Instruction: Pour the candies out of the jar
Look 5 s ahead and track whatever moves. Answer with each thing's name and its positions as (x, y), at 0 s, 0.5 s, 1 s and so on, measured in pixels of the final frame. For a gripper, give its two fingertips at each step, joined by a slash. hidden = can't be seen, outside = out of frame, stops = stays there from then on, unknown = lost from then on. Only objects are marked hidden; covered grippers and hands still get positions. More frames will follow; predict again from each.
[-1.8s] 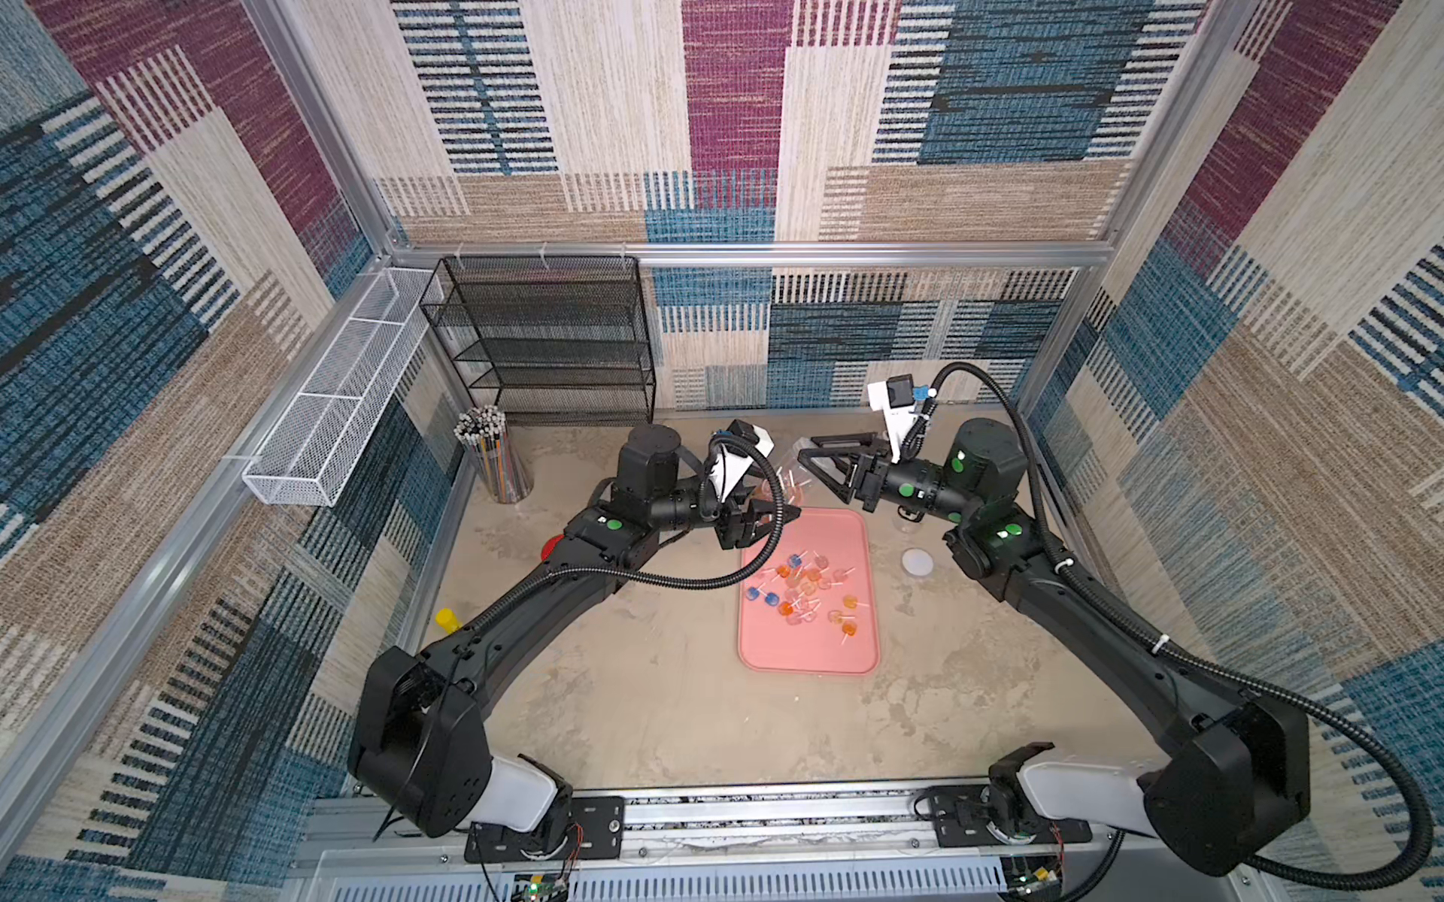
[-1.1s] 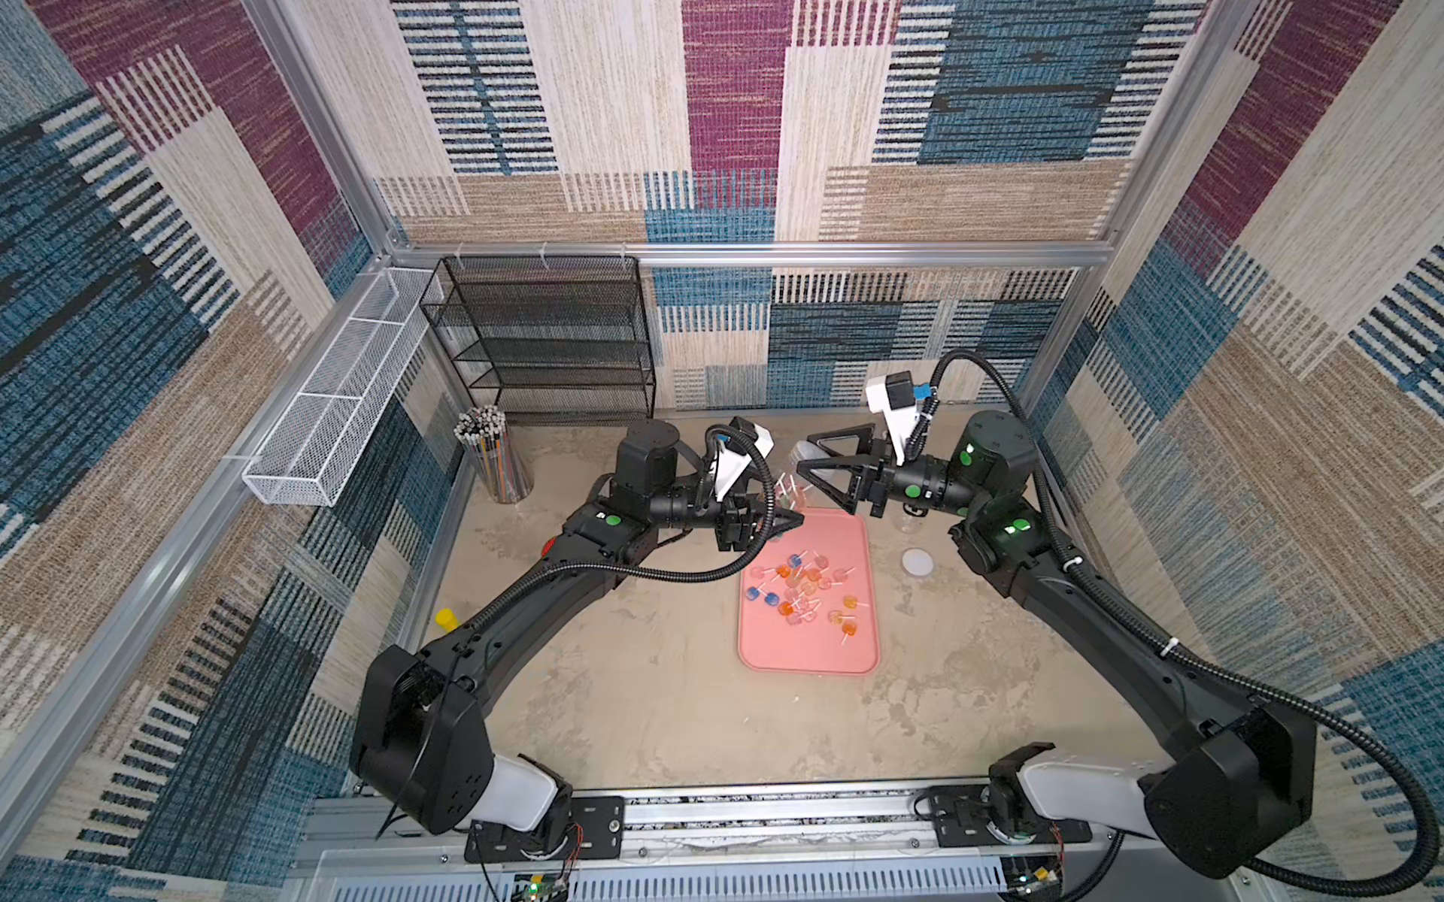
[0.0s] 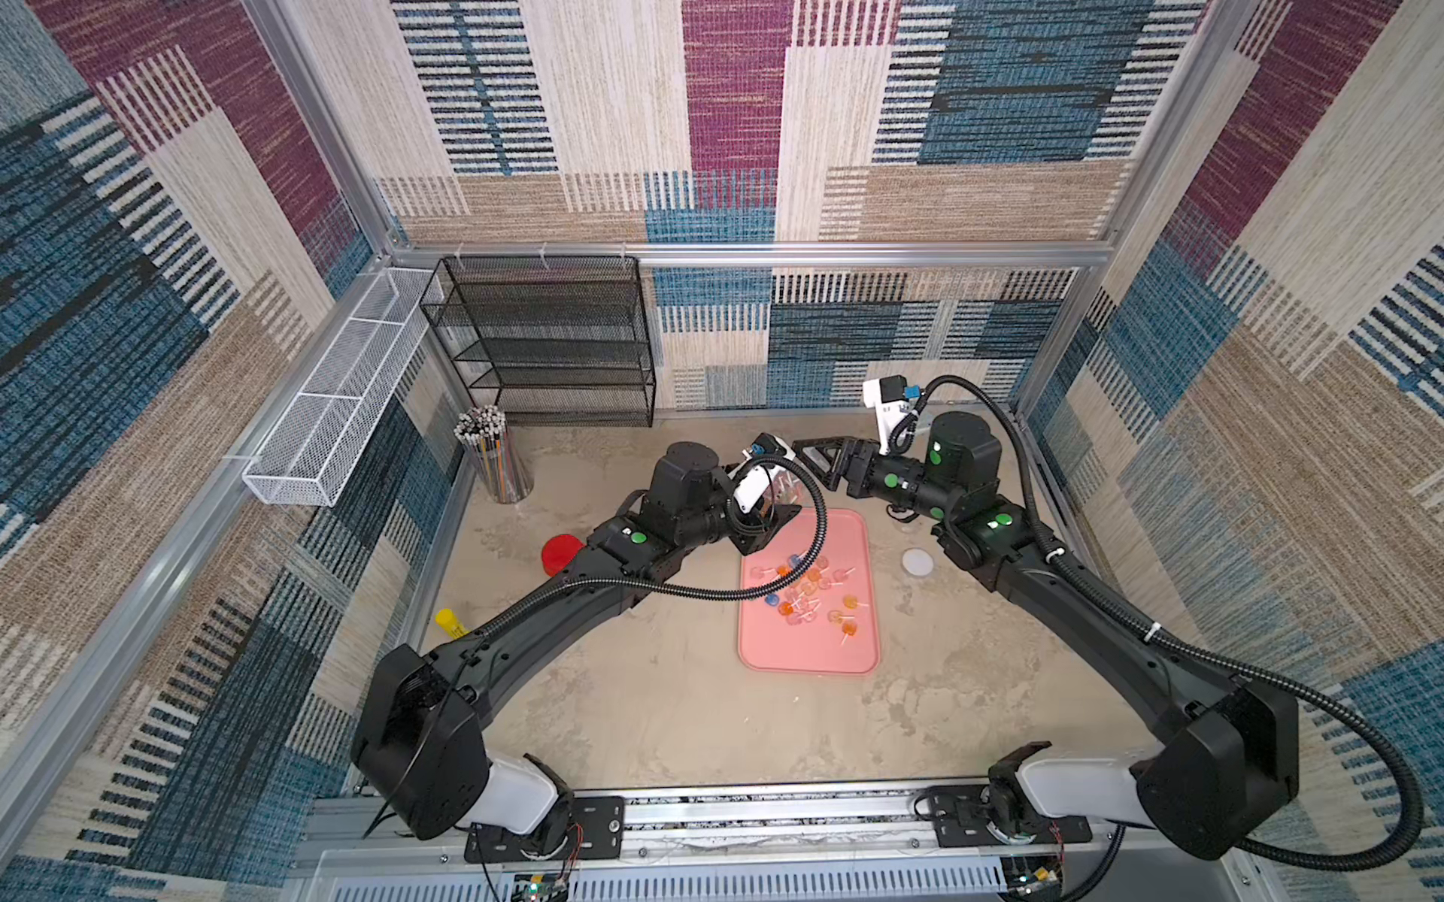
robot's right gripper: (795, 445)/(817, 448) (793, 446)/(814, 448) (794, 444)/(815, 446) (797, 444)/(814, 444) (803, 467)/(807, 445) (796, 467)/(805, 439) (798, 416)/(826, 403) (779, 427)/(805, 430) (776, 432)/(801, 436) (777, 436)/(794, 439) (786, 444)/(797, 434)

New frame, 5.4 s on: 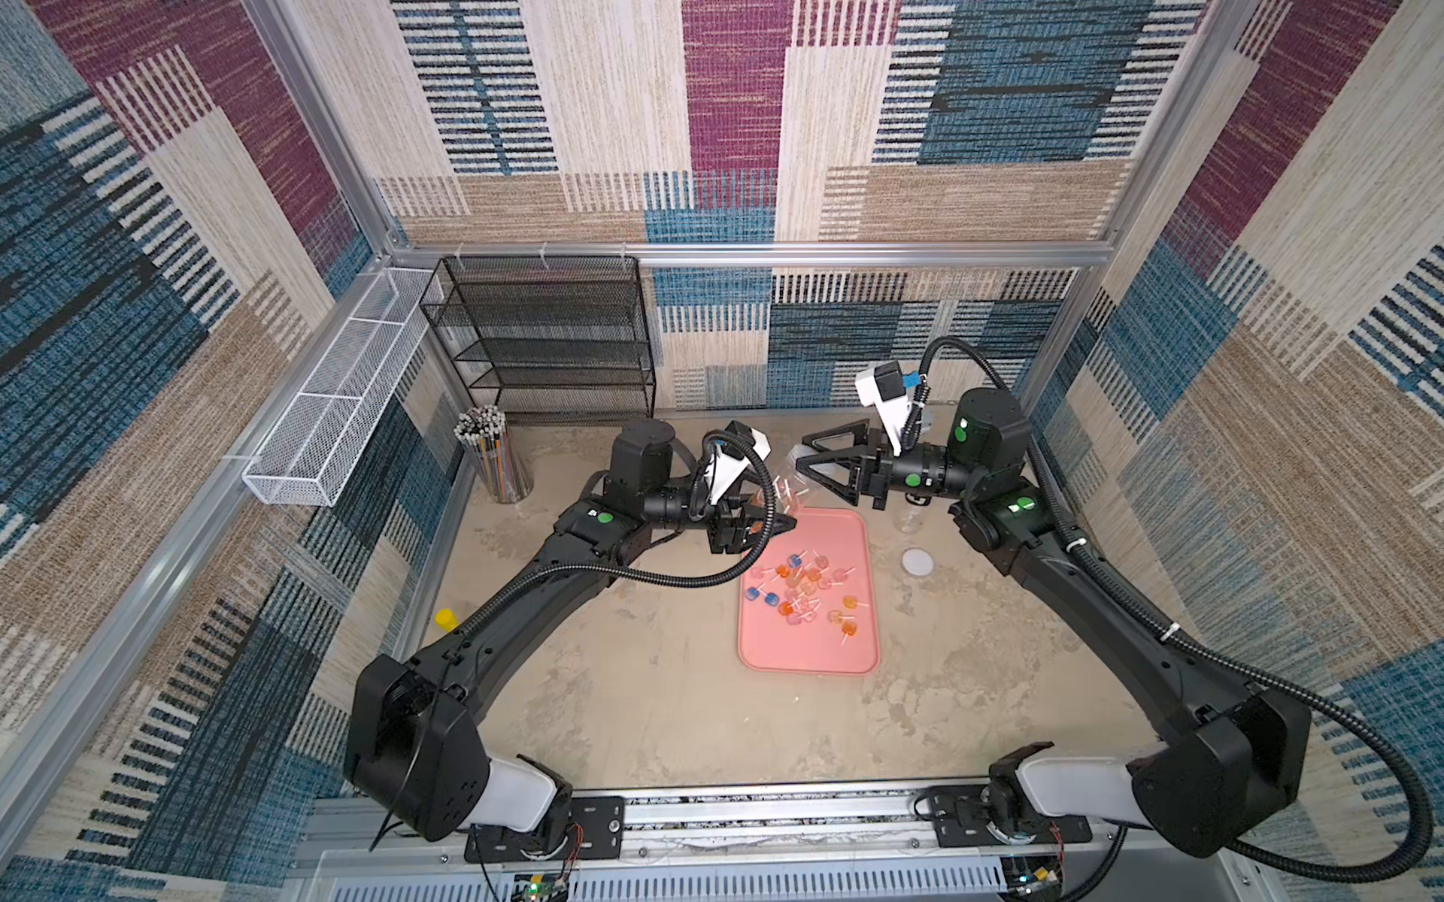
clear candy jar: (785, 489) (789, 486) (760, 496) (740, 496) (738, 496) (736, 498) (736, 498) (767, 530) (807, 549) (827, 549) (828, 552)
grey jar lid: (803, 458) (810, 440) (854, 475) hidden hidden (950, 550) stops
robot's left gripper: (784, 494)/(794, 522) (782, 497)/(793, 524) (753, 509)/(773, 530) (733, 506)/(757, 524) (729, 509)/(753, 527) (726, 511)/(750, 529) (725, 511)/(750, 528) (745, 536)/(769, 556) (774, 571)/(792, 596) (775, 549)/(784, 579) (775, 533)/(775, 565)
robot's right gripper: (799, 462)/(805, 442) (805, 442)/(812, 423) (831, 464)/(850, 456) (930, 532)/(954, 544) (957, 530)/(979, 545) (946, 537)/(968, 550) (941, 520)/(980, 544) (949, 452)/(994, 477) (950, 455)/(994, 479) (958, 455)/(1001, 480) (962, 452)/(1005, 477)

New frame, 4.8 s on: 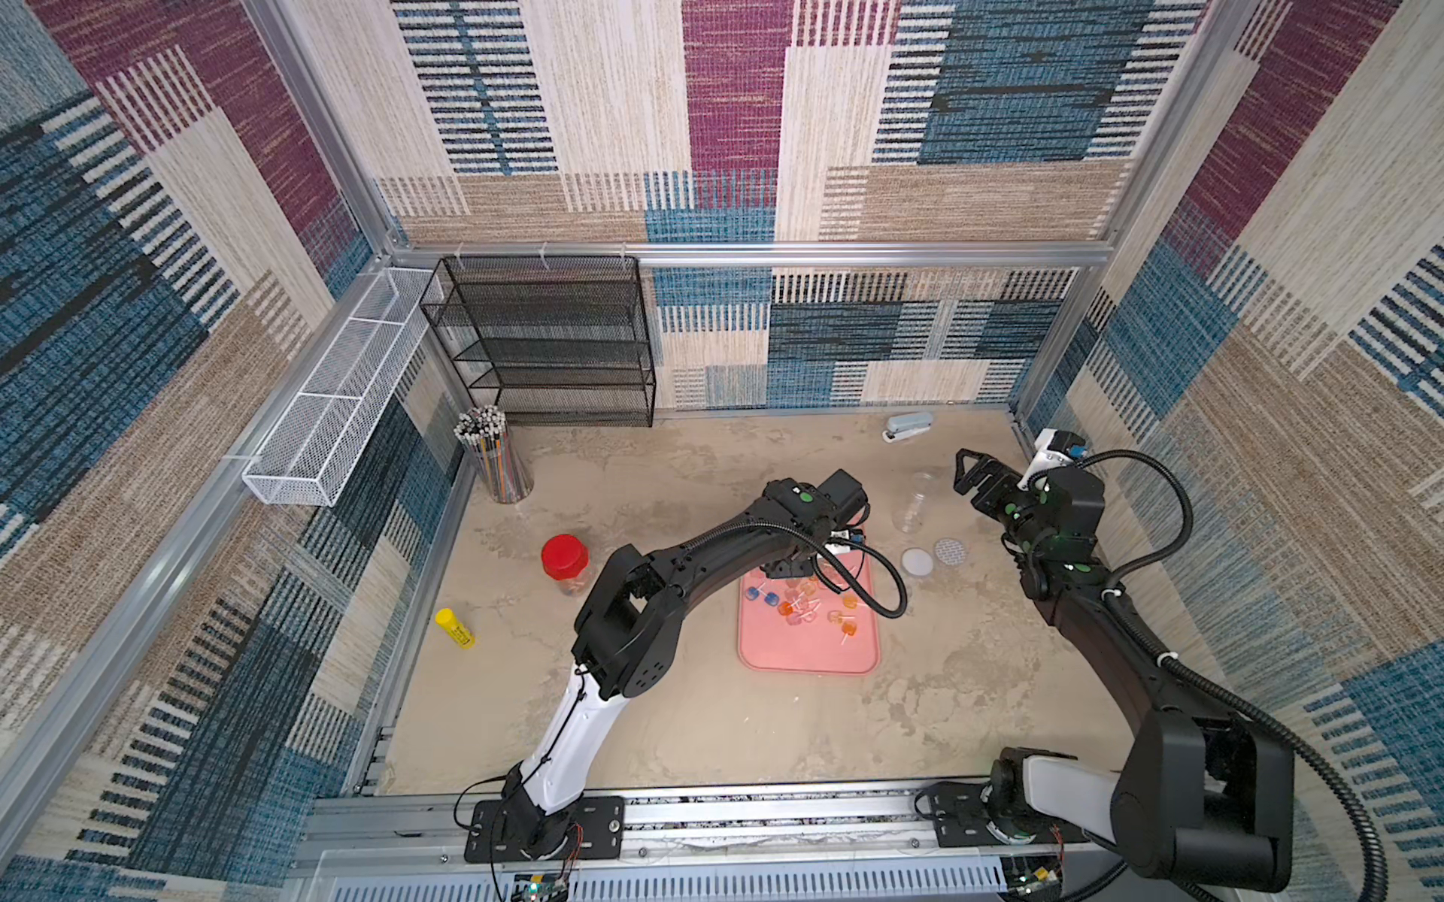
clear candy jar: (830, 550) (823, 556) (815, 564) (811, 570) (800, 543) (787, 505) (792, 507) (794, 509) (794, 508) (797, 497) (836, 472)
robot's left gripper: (777, 534)/(780, 565) (756, 538)/(753, 570) (741, 540)/(735, 573) (746, 543)/(734, 574) (756, 518)/(754, 551) (753, 497)/(772, 525) (769, 504)/(790, 529) (775, 510)/(795, 536) (773, 514)/(792, 540) (766, 504)/(794, 540) (688, 497)/(738, 523)
robot's right gripper: (961, 452)/(1005, 478) (962, 452)/(1005, 477) (962, 451)/(1005, 477) (962, 451)/(1005, 476) (947, 454)/(986, 477) (884, 475)/(906, 483) (829, 483)/(843, 483) (801, 490)/(813, 489) (793, 491)/(801, 492) (793, 479)/(800, 479) (828, 442)/(845, 444)

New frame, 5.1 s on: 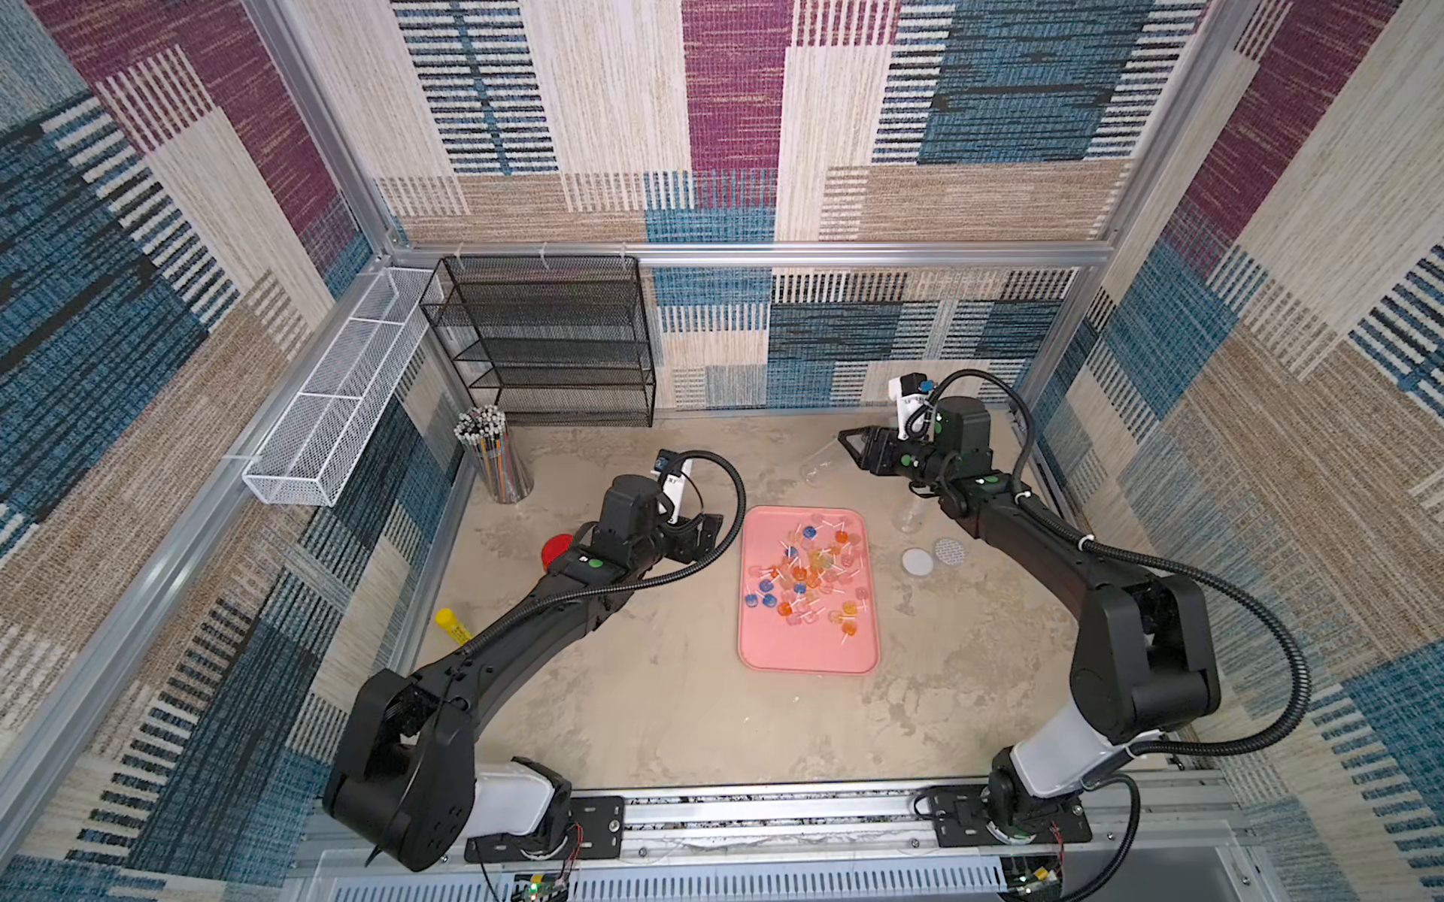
clear candy jar: (853, 465) (878, 474) (882, 485) (882, 485) (882, 485) (882, 485) (882, 485) hidden hidden hidden hidden
pink tray: (808, 589) (808, 589) (808, 589) (808, 589) (808, 589) (808, 589) (807, 587) (797, 570) stops
candy jar with red lid: (564, 561) (564, 561) (564, 561) (564, 561) (564, 561) (564, 561) (564, 561) hidden hidden (582, 563) (622, 562)
robot's left gripper: (666, 504)/(720, 519) (646, 500)/(699, 501) (652, 504)/(702, 506) (635, 500)/(687, 501) (626, 505)/(678, 503) (628, 503)/(680, 502) (624, 504)/(677, 502) (607, 507)/(662, 503) (524, 557)/(578, 530) (533, 551)/(579, 525) (606, 536)/(645, 522)
robot's right gripper: (841, 435)/(863, 436) (877, 444)/(906, 444) (874, 451)/(905, 450) (865, 430)/(910, 429) (854, 517)/(881, 520) (866, 575)/(881, 578) (866, 577)/(872, 578) (855, 555)/(857, 555) (835, 507)/(867, 513) (827, 481)/(871, 487) (811, 483)/(850, 485)

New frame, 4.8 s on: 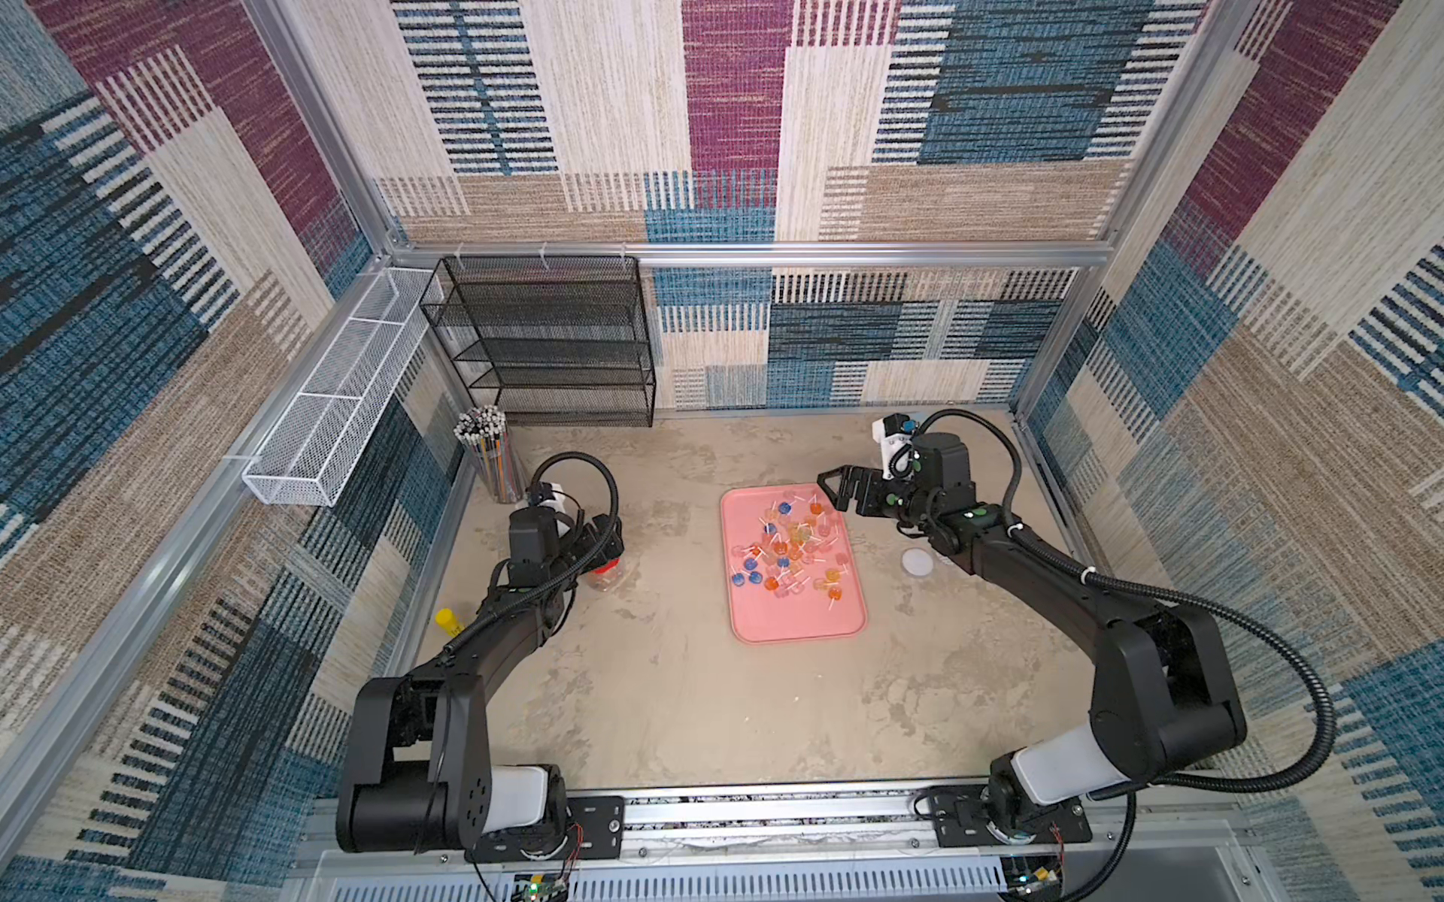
candy jar with red lid: (600, 561) (650, 566) (679, 571) (679, 571) (679, 571) (696, 550) (746, 502) (781, 488) stops
robot's left gripper: (579, 540)/(620, 522) (659, 533)/(695, 521) (583, 531)/(626, 507) (568, 557)/(610, 529) (562, 554)/(604, 524) (581, 535)/(624, 514) (661, 503)/(705, 510) (742, 483)/(774, 514) (761, 488)/(787, 518) stops
robot's right gripper: (819, 479)/(861, 483) (774, 494)/(813, 489) (681, 538)/(723, 514) (647, 562)/(691, 528) (657, 568)/(688, 544) (668, 539)/(698, 520) (746, 473)/(774, 464) (773, 467)/(791, 462) stops

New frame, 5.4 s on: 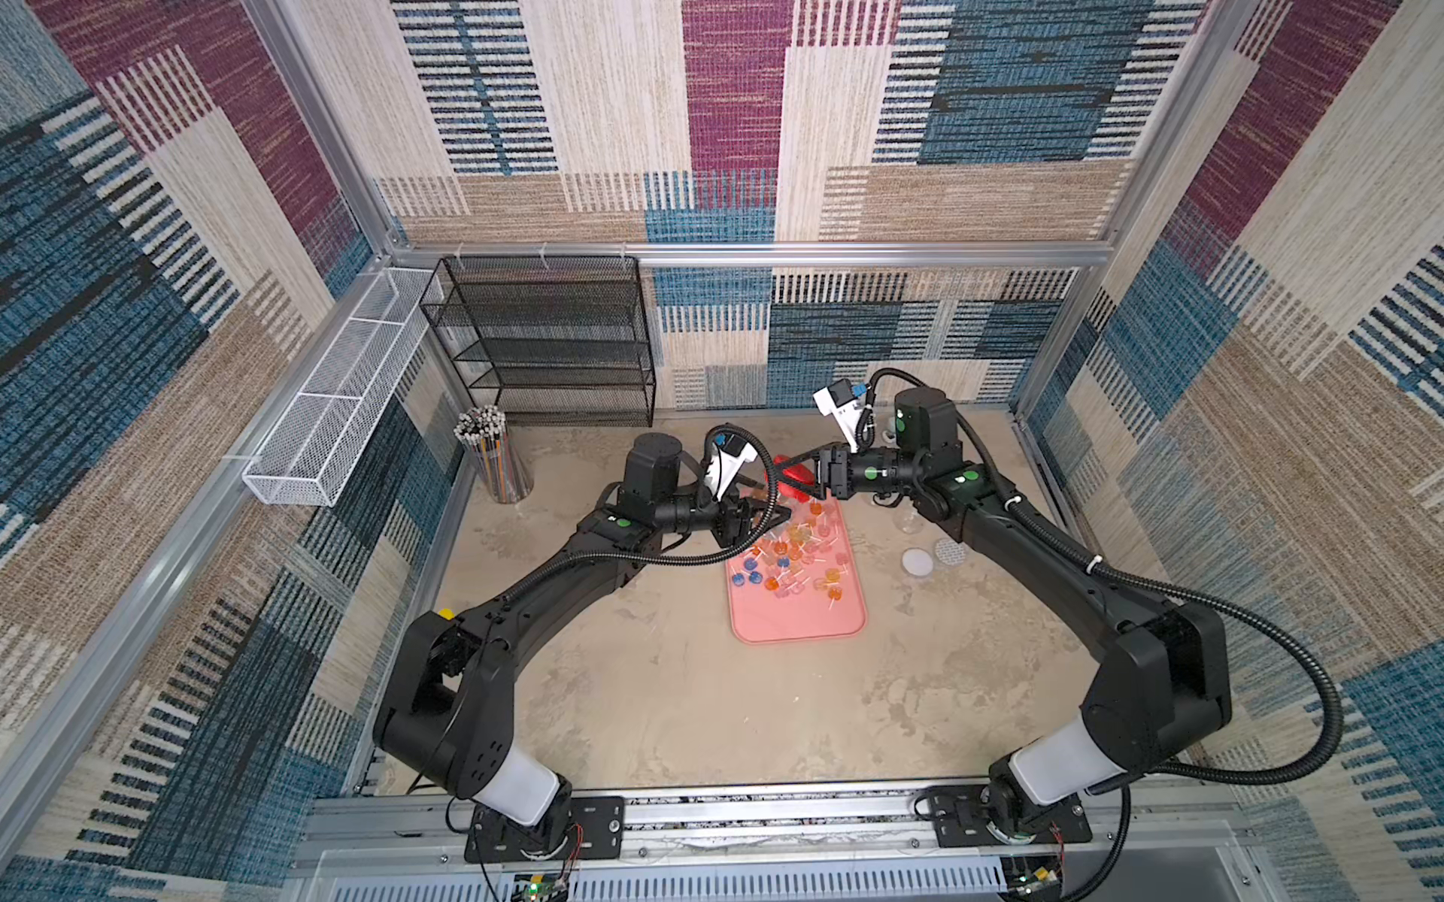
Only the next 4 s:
robot's right gripper: (773, 471)/(786, 466) (773, 470)/(786, 465) (773, 469)/(788, 463) (777, 460)/(804, 460) (766, 459)/(793, 463) (762, 463)/(785, 467) (777, 461)/(793, 459) (787, 472)/(797, 456) (791, 438)/(814, 429)

